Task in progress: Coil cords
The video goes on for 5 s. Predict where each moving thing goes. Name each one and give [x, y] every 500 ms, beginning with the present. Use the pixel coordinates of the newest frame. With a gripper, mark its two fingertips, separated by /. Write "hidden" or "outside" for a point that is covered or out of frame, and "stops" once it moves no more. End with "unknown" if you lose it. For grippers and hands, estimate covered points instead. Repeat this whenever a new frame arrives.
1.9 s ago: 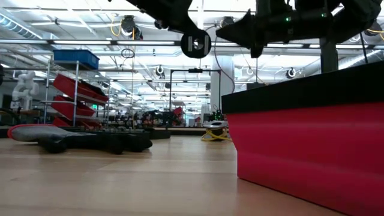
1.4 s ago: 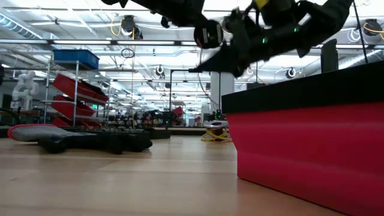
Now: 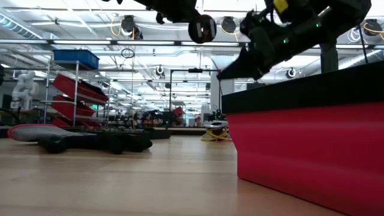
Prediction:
black cord spool: [202, 29] [186, 52] [177, 63] [185, 53] [199, 33] [212, 13] [204, 26] [197, 39] [192, 48] [200, 42] [193, 55]
thin red cord: [220, 96] [224, 90] [228, 89] [226, 96] [212, 102] [199, 108] [201, 108] [202, 108] [204, 109] [205, 116] [206, 119]
robot's left gripper: [205, 18]/[205, 18] [200, 38]/[200, 38] [182, 58]/[182, 58] [194, 44]/[194, 44] [209, 17]/[209, 17] outside outside [216, 1]/[216, 1] [196, 37]/[196, 37] [210, 25]/[210, 25] [190, 53]/[190, 53]
robot's right gripper: [219, 79]/[219, 79] [233, 84]/[233, 84] [237, 55]/[237, 55] [263, 86]/[263, 87] [234, 45]/[235, 49] [223, 44]/[225, 48] [210, 40]/[213, 43] [211, 46]/[211, 46] [215, 39]/[215, 39] [204, 74]/[204, 74] [223, 71]/[223, 71]

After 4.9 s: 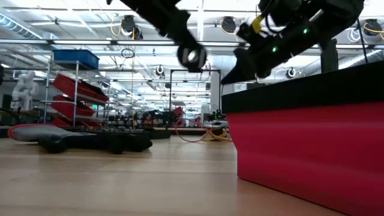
black cord spool: [192, 56] [197, 50] [203, 45] [205, 41] [207, 34] [211, 27] [212, 25] [200, 41] [193, 52] [190, 60] [189, 63]
thin red cord: [205, 119] [208, 118] [211, 116] [211, 116] [209, 115] [211, 114] [211, 114] [214, 107] [216, 98] [218, 101] [219, 99]
robot's left gripper: [197, 46]/[197, 46] [195, 41]/[195, 41] [214, 23]/[214, 23] [209, 31]/[209, 31] [213, 23]/[213, 23] [215, 16]/[215, 16] [216, 15]/[216, 15] [212, 23]/[212, 23] [198, 40]/[198, 40] [217, 14]/[217, 14] [195, 51]/[195, 51]
robot's right gripper: [223, 80]/[223, 80] [213, 40]/[213, 40] [237, 94]/[237, 94] [251, 103]/[252, 102] [221, 57]/[222, 60] [213, 64]/[216, 65] [213, 59]/[215, 59] [223, 69]/[223, 69] [217, 34]/[217, 34] [231, 73]/[231, 73] [228, 21]/[228, 21]

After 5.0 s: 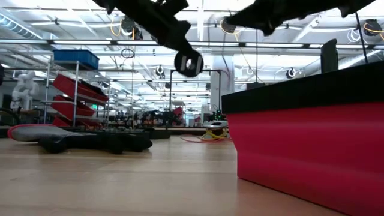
black cord spool: [189, 63] [195, 57] [201, 50] [206, 40] [209, 36] [210, 34] [205, 43] [202, 52] [218, 39] [192, 74] [211, 38]
thin red cord: [219, 99] [218, 107] [217, 114] [217, 115] [216, 116] [216, 116] [216, 116] [217, 111] [213, 120] [217, 107] [212, 119]
robot's left gripper: [195, 51]/[195, 51] [214, 14]/[214, 14] [207, 38]/[207, 38] [210, 31]/[210, 31] [213, 25]/[213, 25] [214, 23]/[214, 23] [212, 29]/[212, 29] [202, 47]/[202, 47] [220, 32]/[220, 32] [199, 62]/[199, 62] [212, 27]/[212, 27]
robot's right gripper: [228, 21]/[228, 21] [225, 76]/[225, 76] [252, 79]/[252, 78] [245, 55]/[244, 58] [228, 51]/[228, 55] [211, 60]/[214, 63] [217, 71]/[217, 71] [212, 44]/[212, 44] [226, 87]/[226, 87] [217, 49]/[217, 49] [218, 76]/[218, 76]

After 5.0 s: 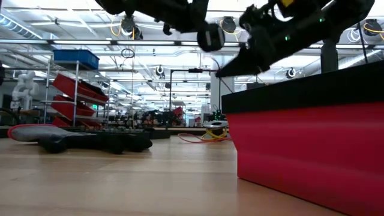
black cord spool: [211, 38] [217, 43] [216, 37] [217, 33] [218, 29] [219, 27] [217, 31] [203, 61] [206, 51] [209, 42] [207, 44]
thin red cord: [212, 119] [215, 112] [215, 115] [215, 116] [215, 113] [216, 113] [215, 114] [210, 106] [211, 108] [212, 111] [213, 112]
robot's left gripper: [212, 27]/[212, 27] [220, 33]/[220, 33] [219, 30]/[219, 30] [218, 25]/[218, 25] [220, 19]/[220, 19] [221, 18]/[221, 18] [219, 24]/[219, 24] [208, 49]/[208, 49] [217, 40]/[217, 40] [205, 46]/[205, 46] [223, 22]/[223, 22]
robot's right gripper: [218, 76]/[218, 76] [236, 96]/[236, 96] [235, 63]/[234, 64] [245, 72]/[243, 74] [230, 57]/[230, 58] [222, 62]/[223, 62] [225, 64]/[225, 64] [215, 37]/[215, 37] [229, 79]/[229, 79] [216, 34]/[216, 34] [229, 90]/[229, 90]

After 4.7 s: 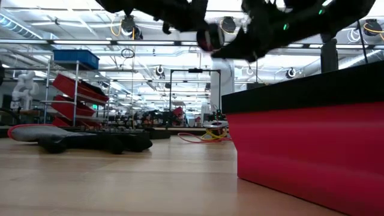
black cord spool: [210, 38] [205, 49] [200, 60] [206, 55] [215, 45] [215, 44] [212, 48] [209, 60] [215, 52] [219, 43] [219, 41]
robot's left gripper: [212, 25]/[212, 25] [218, 41]/[218, 41] [209, 51]/[209, 51] [218, 31]/[218, 31] [221, 30]/[221, 30] [222, 28]/[222, 28] [219, 34]/[219, 34] [212, 50]/[212, 50] [222, 37]/[222, 37] [223, 28]/[223, 28] [224, 28]/[224, 28]
robot's right gripper: [213, 59]/[213, 59] [241, 87]/[241, 87] [249, 85]/[249, 84] [235, 57]/[234, 60] [226, 68]/[228, 69] [221, 70]/[221, 70] [233, 80]/[233, 80] [231, 50]/[231, 50] [232, 61]/[234, 62] [230, 63]/[233, 64] [225, 71]/[228, 71]

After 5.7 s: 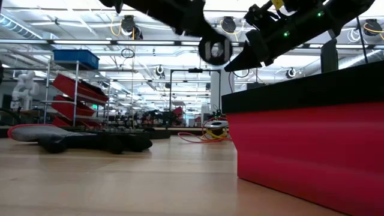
black cord spool: [215, 49] [204, 61] [223, 37] [197, 72] [197, 70] [198, 68] [199, 66] [182, 72] [190, 58] [194, 56] [196, 53]
thin red cord: [218, 113] [215, 104] [214, 119] [222, 108] [220, 111] [217, 114] [215, 118] [218, 102] [224, 89] [221, 98] [215, 111]
robot's left gripper: [220, 38]/[220, 38] [210, 47]/[210, 47] [225, 27]/[225, 27] [203, 62]/[203, 62] [200, 57]/[200, 57] [215, 34]/[215, 34] [205, 57]/[205, 57] [190, 62]/[190, 62] [198, 45]/[198, 45] [200, 41]/[200, 41] [208, 37]/[208, 37]
robot's right gripper: [227, 69]/[227, 69] [219, 48]/[219, 48] [223, 82]/[223, 82] [240, 69]/[240, 69] [229, 44]/[229, 44] [224, 77]/[224, 77] [244, 99]/[244, 99] [238, 66]/[238, 66] [237, 51]/[237, 51] [251, 76]/[251, 75] [258, 72]/[259, 69]

